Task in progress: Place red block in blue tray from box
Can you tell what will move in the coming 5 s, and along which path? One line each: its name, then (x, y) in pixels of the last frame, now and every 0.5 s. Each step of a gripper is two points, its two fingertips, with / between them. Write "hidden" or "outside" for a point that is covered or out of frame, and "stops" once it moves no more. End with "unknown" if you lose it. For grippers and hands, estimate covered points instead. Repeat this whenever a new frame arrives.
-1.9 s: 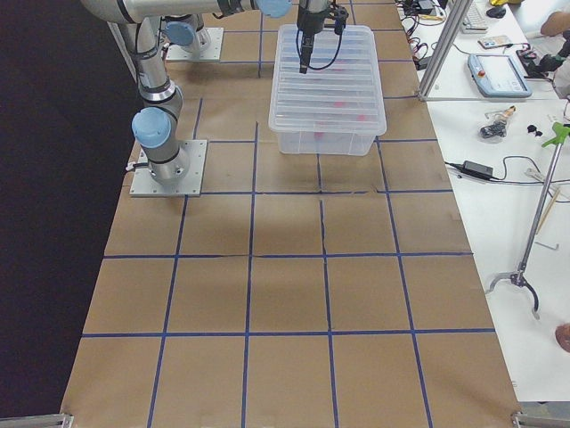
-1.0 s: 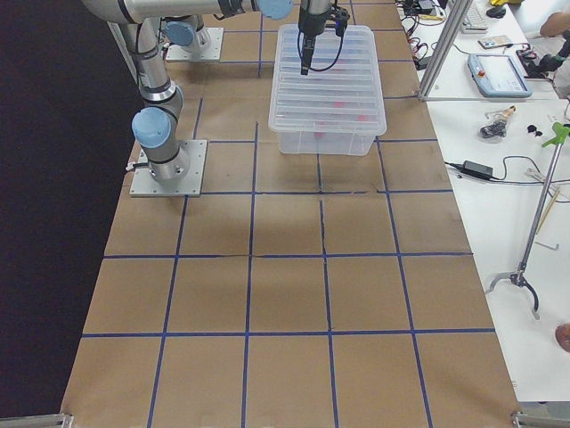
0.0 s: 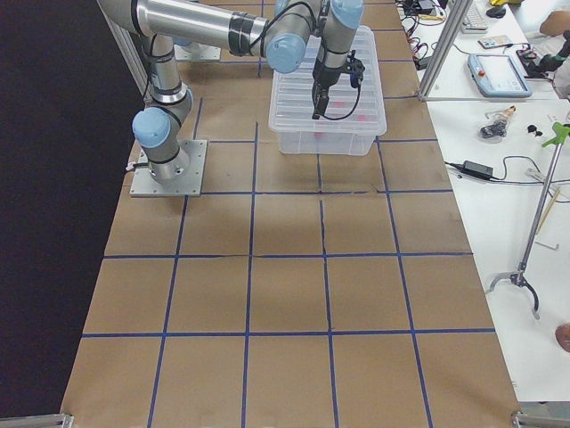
clear plastic box lid: (327, 77) (327, 77) (327, 77) (327, 78) (328, 85) (328, 91) (329, 99) (329, 111) (329, 117) stops
robot's left gripper: outside outside outside outside outside outside outside/(303, 2) (322, 9)/(304, 12) (329, 29)/(308, 31) (330, 50)/(310, 50) (328, 66)/(309, 66)
robot's right gripper: (315, 96)/(315, 117) (310, 118)/(309, 139) (304, 124)/(304, 145) (304, 130)/(304, 150) (307, 136)/(308, 155) (306, 147)/(308, 167) (307, 157)/(309, 178) (305, 169)/(307, 191) (303, 176)/(305, 199) (316, 161)/(319, 183) (326, 103)/(327, 122)

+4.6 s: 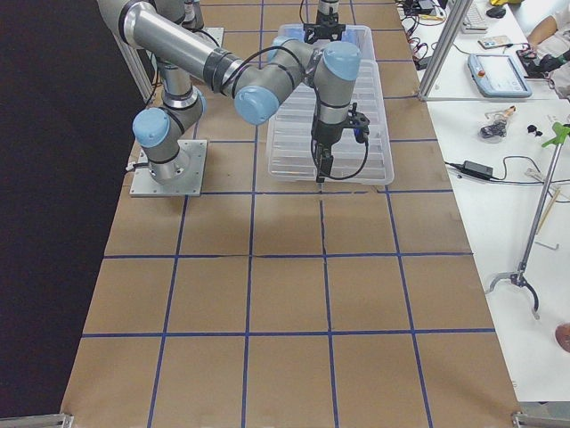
robot's left gripper: (329, 54)/(310, 54) (328, 69)/(309, 69) (324, 75)/(313, 74) (325, 61)/(317, 61) (321, 25)/(313, 26) (321, 9)/(314, 9) (321, 22)/(314, 21) (318, 37)/(311, 37) (319, 42)/(310, 41) (325, 32)/(308, 31) outside
robot's right gripper: (320, 152)/(322, 174) (327, 91)/(327, 109) (320, 57)/(318, 74) (313, 58)/(312, 76) (313, 60)/(311, 78) (319, 77)/(316, 95) (320, 126)/(317, 148) (319, 176)/(317, 201) (311, 188)/(306, 212) (307, 185)/(301, 208) (308, 176)/(304, 199)

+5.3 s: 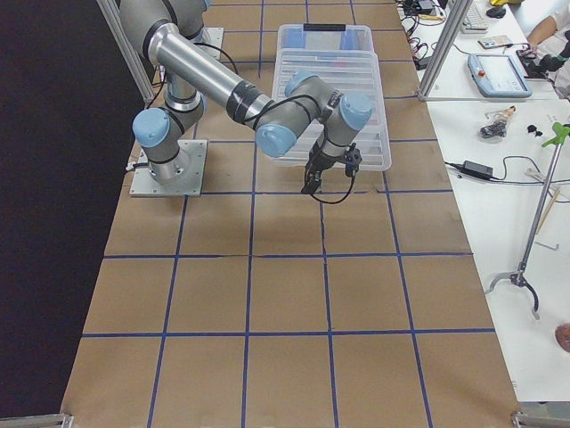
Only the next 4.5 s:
clear plastic box lid: (329, 106) (328, 98) (328, 89) (328, 84) (328, 80) stops
robot's right gripper: (307, 168)/(303, 191) (304, 158)/(302, 180) (306, 147)/(305, 169) (306, 138)/(306, 160) (307, 134)/(307, 156) (312, 125)/(314, 147) (322, 96)/(325, 117) (308, 68)/(310, 86) (299, 61)/(299, 79) (299, 60)/(299, 78)

